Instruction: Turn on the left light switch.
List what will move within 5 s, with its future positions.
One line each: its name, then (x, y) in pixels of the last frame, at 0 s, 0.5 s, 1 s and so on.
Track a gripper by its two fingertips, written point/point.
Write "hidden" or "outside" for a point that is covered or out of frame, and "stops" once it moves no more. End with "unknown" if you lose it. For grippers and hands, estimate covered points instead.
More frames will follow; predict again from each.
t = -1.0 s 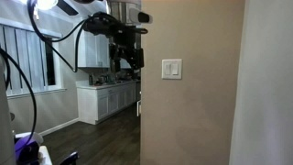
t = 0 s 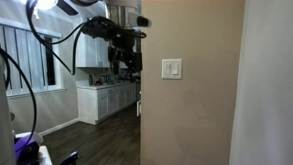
black gripper: (113, 81)/(133, 83) (116, 79)/(137, 80) (127, 75)/(145, 76) (140, 79)/(153, 80) (155, 77)/(157, 77) (159, 73)/(161, 73) (162, 70)/(164, 70) (165, 70)/(166, 69) (167, 69)/(169, 68) (170, 72)/(171, 71) (167, 73)/(169, 72)

